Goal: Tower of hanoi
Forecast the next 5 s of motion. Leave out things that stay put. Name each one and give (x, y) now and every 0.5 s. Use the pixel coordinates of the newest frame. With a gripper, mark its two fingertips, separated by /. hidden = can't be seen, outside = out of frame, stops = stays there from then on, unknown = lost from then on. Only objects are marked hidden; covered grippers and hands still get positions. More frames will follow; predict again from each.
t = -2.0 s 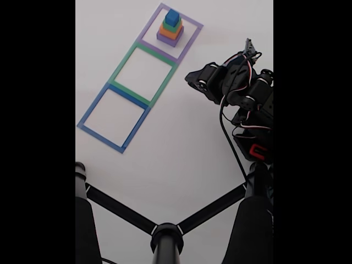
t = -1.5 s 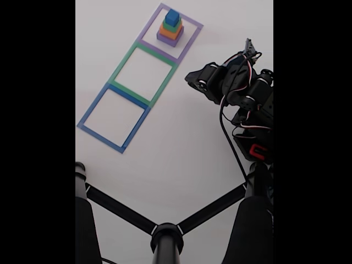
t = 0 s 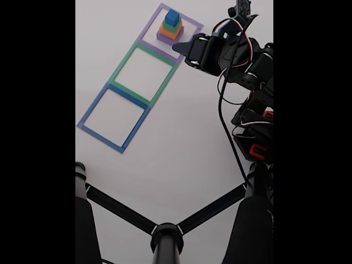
black robot gripper: (173, 47)/(177, 49) (167, 22)/(171, 24) (178, 30)/(188, 24) (188, 37)/(206, 24) (189, 37)/(210, 21) (183, 32)/(206, 16) (177, 26)/(201, 11) (169, 23)/(193, 8) (165, 25)/(189, 9) (164, 27)/(187, 12) (159, 26)/(181, 11)

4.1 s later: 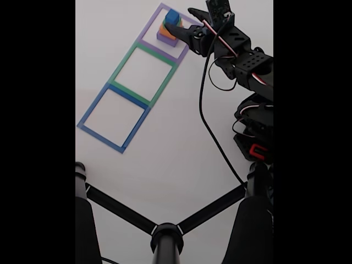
small blue cube: (173, 18) (173, 18) (173, 18) (172, 18) (171, 18) (169, 19) (173, 11) (179, 24) (186, 42) (166, 61) (157, 65)
black robot gripper: (165, 25)/(189, 10) (164, 28)/(186, 13) (158, 26)/(180, 11) (161, 23)/(177, 11) (164, 20)/(175, 12) (162, 21)/(173, 12) (165, 14)/(177, 5) (172, 27)/(183, 18) (179, 47)/(190, 36) (159, 65)/(168, 54) (151, 68)/(159, 58)

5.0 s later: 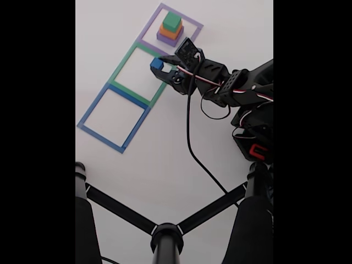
small blue cube: (157, 65) (153, 68) (149, 71) (146, 73) stops
black robot gripper: (151, 68)/(159, 58) (146, 73)/(155, 60) (140, 77)/(150, 62) (135, 74)/(145, 59) (142, 56)/(150, 44) (174, 30)/(180, 25) (199, 16)/(204, 14) (196, 18)/(208, 11) (178, 25)/(203, 9) (164, 30)/(197, 7) (161, 30)/(193, 8)

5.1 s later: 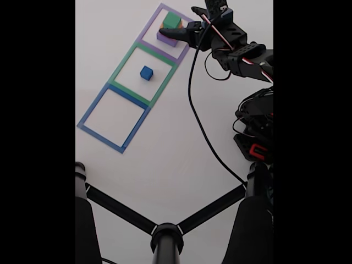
green cube: (172, 23) (172, 23) (172, 23) (172, 23) (172, 23) (170, 19) (167, 15) (173, 28) (182, 46) (181, 65) (161, 79)
black robot gripper: (160, 30)/(192, 8) (153, 38)/(183, 14) (150, 38)/(179, 14) (154, 33)/(179, 14) (159, 29)/(178, 15) (159, 24)/(176, 13) (158, 20)/(174, 9) (165, 37)/(180, 20) (174, 59)/(187, 35) (174, 78)/(183, 51) (156, 89)/(165, 67)

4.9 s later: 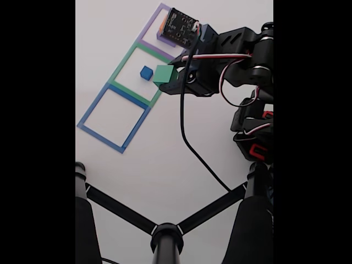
green cube: (166, 76) (144, 87) (132, 100) (126, 109) (122, 112) (118, 115) stops
black robot gripper: (160, 87)/(169, 64) (140, 97)/(147, 76) (128, 110)/(134, 91) (122, 118)/(128, 100) (119, 122)/(123, 104) (115, 125)/(119, 107) (107, 126)/(111, 104) (110, 115)/(113, 95) (129, 92)/(133, 79) (150, 80)/(158, 65) (171, 68)/(182, 51)

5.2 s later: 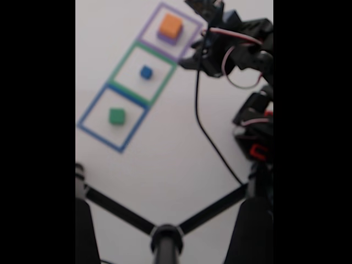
small blue cube: (146, 73) (146, 73) (146, 73) (146, 73) (146, 73) (146, 74) (146, 74) (146, 74) (145, 71) (146, 68) (150, 64)
black robot gripper: (179, 63)/(192, 46) (160, 74)/(176, 51) (147, 80)/(164, 54) (142, 81)/(158, 56) (138, 84)/(153, 60) (134, 89)/(147, 65) (134, 87)/(146, 66) (138, 81)/(147, 66) (140, 75)/(146, 65) (140, 72)/(147, 61) (144, 69)/(151, 56)

